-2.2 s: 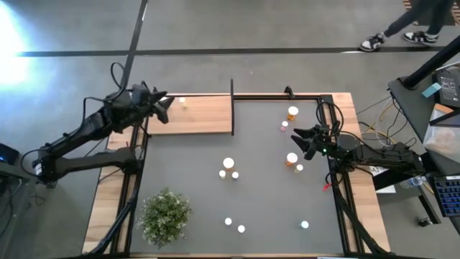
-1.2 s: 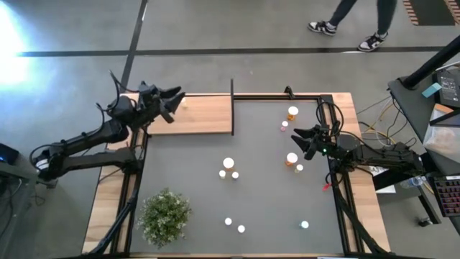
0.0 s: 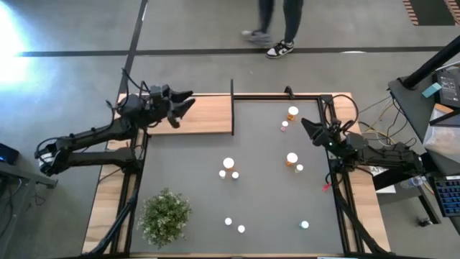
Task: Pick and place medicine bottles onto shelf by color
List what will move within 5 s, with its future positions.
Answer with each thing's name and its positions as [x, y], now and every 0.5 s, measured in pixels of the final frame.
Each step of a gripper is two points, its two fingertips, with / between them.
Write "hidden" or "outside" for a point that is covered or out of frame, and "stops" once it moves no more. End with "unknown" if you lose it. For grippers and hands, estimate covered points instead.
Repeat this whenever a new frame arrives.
robot's left gripper: [193, 93]/[196, 99] [193, 94]/[195, 101] [193, 93]/[194, 100] [193, 94]/[194, 100] [193, 103]/[192, 110] [185, 119]/[179, 127] [176, 120]/[169, 130] [159, 122]/[151, 133] [161, 123]/[154, 134] stops
robot's right gripper: [300, 122]/[300, 120] [304, 117]/[304, 116] [311, 114]/[309, 111] [292, 124]/[295, 118] [267, 139]/[269, 130] [242, 155]/[244, 143] [233, 161]/[236, 150] [228, 170]/[231, 157] [231, 170]/[231, 156] [228, 169]/[228, 156] [226, 167]/[226, 157]

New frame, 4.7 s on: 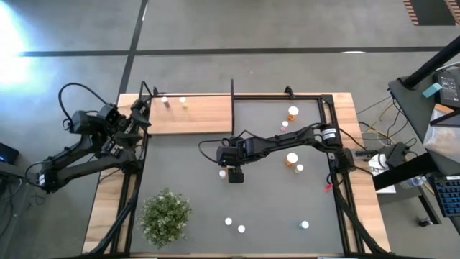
large orange medicine bottle: [229, 165] [222, 160] [215, 155] [213, 151] [212, 149] stops
robot's right gripper: [227, 168]/[227, 156] [226, 167]/[226, 157] [218, 164]/[219, 154] [210, 150]/[213, 143] [209, 149]/[213, 141] [210, 149]/[214, 142] [210, 149]/[214, 141] [208, 150]/[214, 139] [222, 150]/[228, 138] [237, 177]/[237, 164] [233, 182]/[233, 169]

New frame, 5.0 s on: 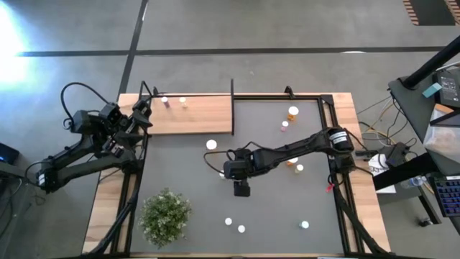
robot's right gripper: [233, 182]/[233, 169] [232, 181]/[232, 171] [232, 180]/[232, 175] [224, 165]/[225, 160] [219, 151]/[221, 146] [220, 150]/[221, 146] [221, 149]/[222, 144] [222, 150]/[223, 145] [222, 150]/[223, 144] [221, 149]/[224, 139] [222, 161]/[223, 151]

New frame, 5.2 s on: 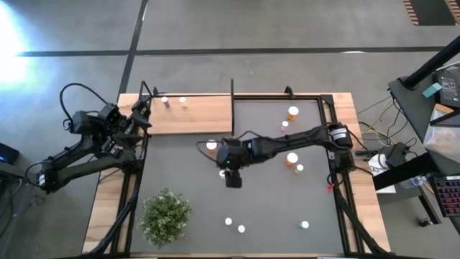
small pale green medicine bottle: [222, 175] [222, 175] [222, 175] [220, 173] [219, 166] [219, 158] stops
robot's left gripper: [163, 124]/[155, 134] [163, 124]/[155, 134] [163, 124]/[155, 134] [163, 124]/[155, 134] [163, 124]/[155, 134] [163, 124]/[155, 134] [163, 124]/[156, 134] [163, 124]/[156, 134] [169, 124]/[162, 133] [191, 124]/[186, 131] [195, 122]/[189, 130]
robot's right gripper: [222, 172]/[222, 161] [222, 176]/[222, 166] [219, 178]/[221, 168] [218, 175]/[219, 170] [214, 164]/[216, 158] [215, 157]/[217, 152] [217, 158]/[218, 153] [217, 159]/[219, 152] [218, 157]/[221, 148] [233, 150]/[236, 140] [250, 147]/[252, 138]

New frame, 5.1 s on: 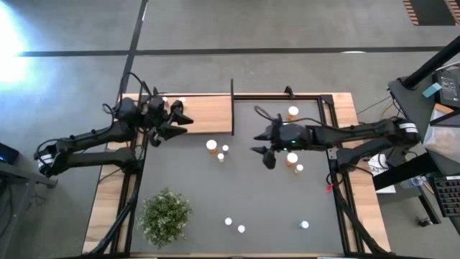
robot's left gripper: [194, 122]/[188, 130] [198, 123]/[193, 130] [208, 126]/[204, 131] [210, 126]/[206, 132] [210, 128]/[207, 134] [211, 135]/[208, 140] [211, 139]/[211, 144] [215, 135]/[216, 142] [212, 137]/[214, 146] [212, 136]/[214, 150] [213, 137]/[214, 152]
robot's right gripper: [252, 147]/[254, 138] [270, 141]/[272, 133] [275, 143]/[277, 137] [276, 146]/[279, 140] stops

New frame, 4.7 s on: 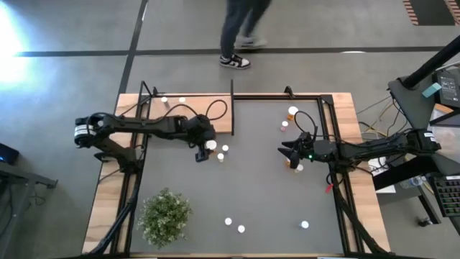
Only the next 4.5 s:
large orange medicine bottle: [212, 147] [212, 147] [212, 146] [212, 142] [207, 125] [202, 107] [202, 101] stops
robot's left gripper: [212, 137]/[214, 151] [213, 139]/[214, 153] [211, 139]/[212, 150] [214, 139]/[215, 147] [211, 117]/[214, 126] [198, 104]/[203, 111] [197, 100]/[202, 107] stops

